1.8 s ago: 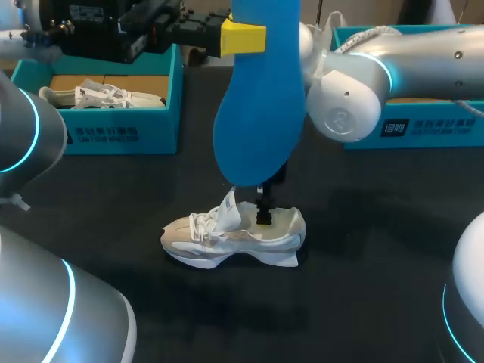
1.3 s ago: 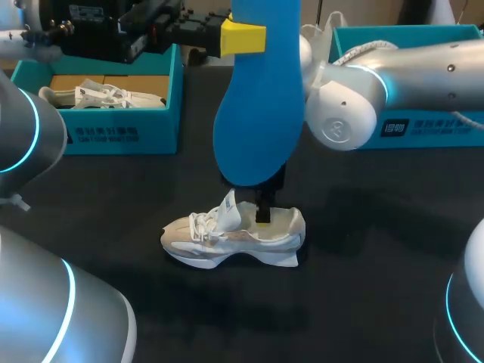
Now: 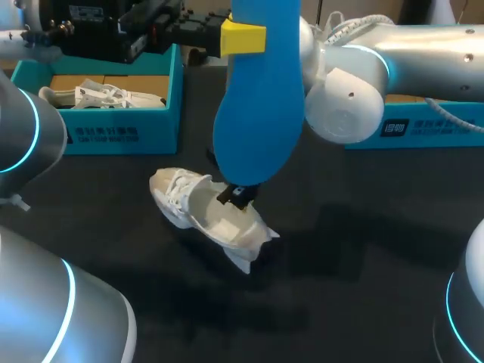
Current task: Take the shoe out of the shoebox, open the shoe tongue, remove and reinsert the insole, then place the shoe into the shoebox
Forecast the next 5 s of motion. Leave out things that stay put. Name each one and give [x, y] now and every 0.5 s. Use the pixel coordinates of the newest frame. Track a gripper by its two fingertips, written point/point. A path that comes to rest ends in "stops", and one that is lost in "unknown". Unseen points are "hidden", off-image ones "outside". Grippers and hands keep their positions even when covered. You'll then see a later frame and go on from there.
white and beige sneaker: [213, 216] [216, 216] [230, 223] [244, 230] [252, 233] [257, 235] stops
robot's right gripper: [242, 210]/[244, 209] [239, 220]/[241, 220] [246, 232]/[248, 231] [264, 240]/[266, 239] [274, 247]/[276, 247] [278, 253]/[280, 253] [266, 248]/[290, 245] [267, 228]/[310, 223] [269, 182]/[309, 183] [302, 160]/[336, 168] [315, 141]/[336, 157]

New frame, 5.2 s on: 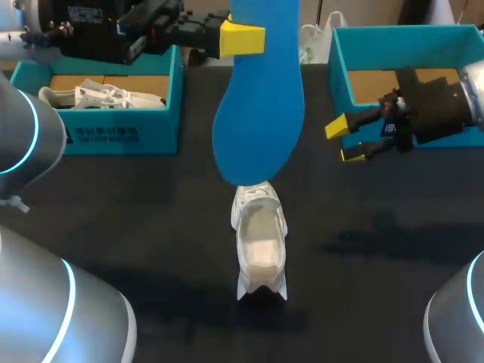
black and blue insole: [261, 85] [245, 72] [231, 65] [227, 85] [225, 98] [227, 114] [231, 126] [241, 134] [252, 133] [258, 131] [261, 134]
robot's left gripper: [264, 40]/[263, 41] [256, 45]/[255, 47] [226, 64]/[225, 67] [224, 78]/[223, 81] [222, 107]/[221, 109] [224, 119]/[224, 121] [228, 142]/[228, 143] [237, 152]/[237, 153] [255, 145]/[255, 146] [263, 146]/[263, 147] [267, 146]/[267, 147]
robot's right gripper: [327, 136]/[341, 156] [335, 132]/[343, 157] [333, 129]/[336, 156] [335, 119]/[332, 150] [329, 111]/[320, 144] [328, 111]/[320, 143] [328, 110]/[320, 142] [318, 109]/[311, 141] [292, 111]/[288, 144] [278, 111]/[278, 144] [269, 121]/[270, 144]

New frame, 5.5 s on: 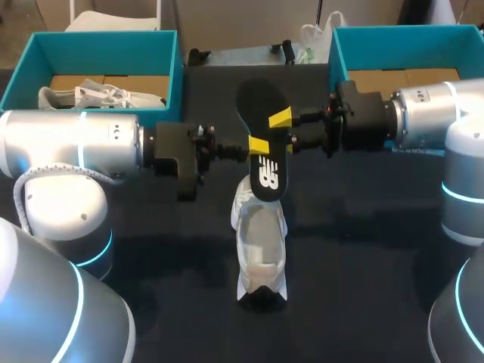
black and blue insole: [264, 137] [264, 138] [264, 140] [265, 141] [265, 138] [264, 148] [256, 157] stops
robot's left gripper: [268, 150]/[267, 151] [268, 151]/[267, 152] [268, 151]/[267, 152] [269, 152]/[268, 152] [268, 151]/[266, 155] [249, 137]/[236, 162] [224, 121]/[207, 149] [237, 81]/[208, 109] [261, 74]/[218, 92] [285, 75]/[237, 88] [293, 81]/[242, 86]
robot's right gripper: [269, 126]/[271, 141] [269, 128]/[271, 140] [267, 129]/[268, 139] [268, 131]/[268, 138] [268, 133]/[268, 134] [267, 144]/[267, 145] [259, 155]/[259, 156] [257, 158]/[257, 160] stops

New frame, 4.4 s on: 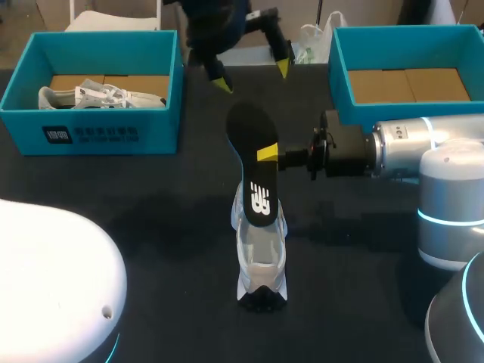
robot's left gripper: [281, 75]/[233, 89] [292, 80]/[242, 86] [295, 70]/[244, 78] [262, 77]/[215, 97] [245, 78]/[206, 105] [226, 82]/[196, 112] [215, 102]/[195, 133] [203, 106]/[195, 140] [219, 118]/[220, 150] [247, 129]/[247, 151] [255, 134]/[255, 149]

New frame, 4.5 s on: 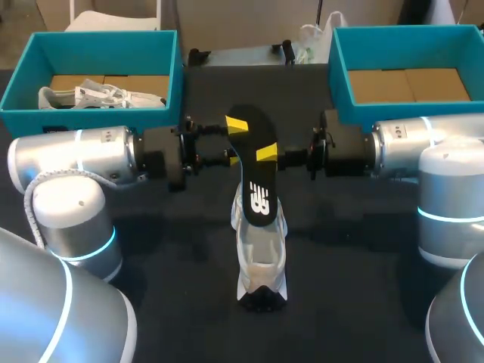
black and blue insole: [255, 160] [255, 160] [255, 160] [254, 160] [250, 160] [247, 160] [234, 169] [221, 179] [223, 202] [231, 226] [230, 251]
robot's left gripper: [247, 129]/[247, 151] [255, 134]/[255, 149] [258, 138]/[258, 146] [260, 139]/[259, 144] [259, 141]/[259, 143] [252, 140]/[252, 142] [235, 145]/[235, 147] [233, 168]/[233, 171] [249, 185]/[249, 188] [255, 205]/[254, 208] [257, 245]/[256, 248]
robot's right gripper: [257, 158]/[257, 159] [257, 158]/[257, 159] [257, 158]/[257, 159] [257, 158]/[257, 159] [257, 159]/[257, 160] [267, 149]/[272, 161] [289, 151]/[301, 157] [306, 179]/[318, 163] [318, 194]/[325, 163] [328, 216]/[327, 176] [333, 250]/[329, 210]

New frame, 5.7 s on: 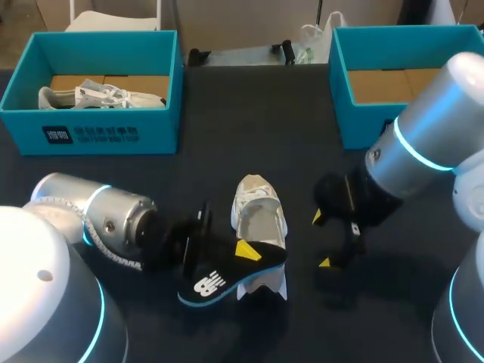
black and blue insole: [231, 271] [231, 275] [231, 280] [236, 276] [242, 270] [247, 265] [250, 264] [256, 262] [258, 259] [261, 253] [262, 251]
robot's left gripper: [258, 260]/[257, 263] [260, 274]/[259, 277] [254, 268]/[253, 271] [252, 265]/[251, 268] [256, 258]/[255, 261] [262, 257]/[262, 260] [264, 257]/[263, 260] [267, 255]/[267, 257] [265, 253]/[265, 256] stops
robot's right gripper: [325, 264]/[319, 226] [317, 273]/[314, 237] [305, 271]/[304, 236] [299, 273]/[301, 237] stops

